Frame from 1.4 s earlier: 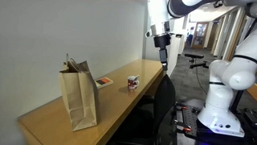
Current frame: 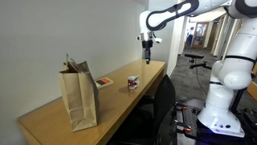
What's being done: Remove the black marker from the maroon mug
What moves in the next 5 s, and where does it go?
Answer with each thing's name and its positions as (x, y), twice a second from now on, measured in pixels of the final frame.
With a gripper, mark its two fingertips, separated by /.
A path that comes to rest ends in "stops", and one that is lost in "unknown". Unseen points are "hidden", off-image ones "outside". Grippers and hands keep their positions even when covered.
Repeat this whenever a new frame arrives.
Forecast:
black marker: (135, 80) (135, 80) (135, 80) (135, 80) (135, 80) (135, 80) (135, 80) (134, 79) (133, 78) (130, 73) (127, 70)
gripper: (149, 61)/(148, 64) (139, 67)/(138, 70) (135, 71)/(133, 74) (135, 75)/(133, 77) (135, 78)/(133, 80) (134, 79)/(133, 81) (134, 80)/(133, 81) (133, 80)/(132, 81) (132, 79)/(131, 80) (131, 74)/(130, 74) (126, 69)/(125, 70)

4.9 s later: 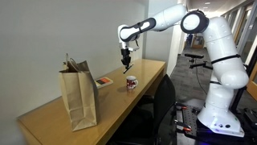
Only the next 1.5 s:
black marker: (128, 69) (123, 77) (119, 82) (119, 89)
gripper: (128, 69)/(127, 69) (122, 77)/(121, 78) (118, 82)/(117, 83) (119, 81)/(116, 82)

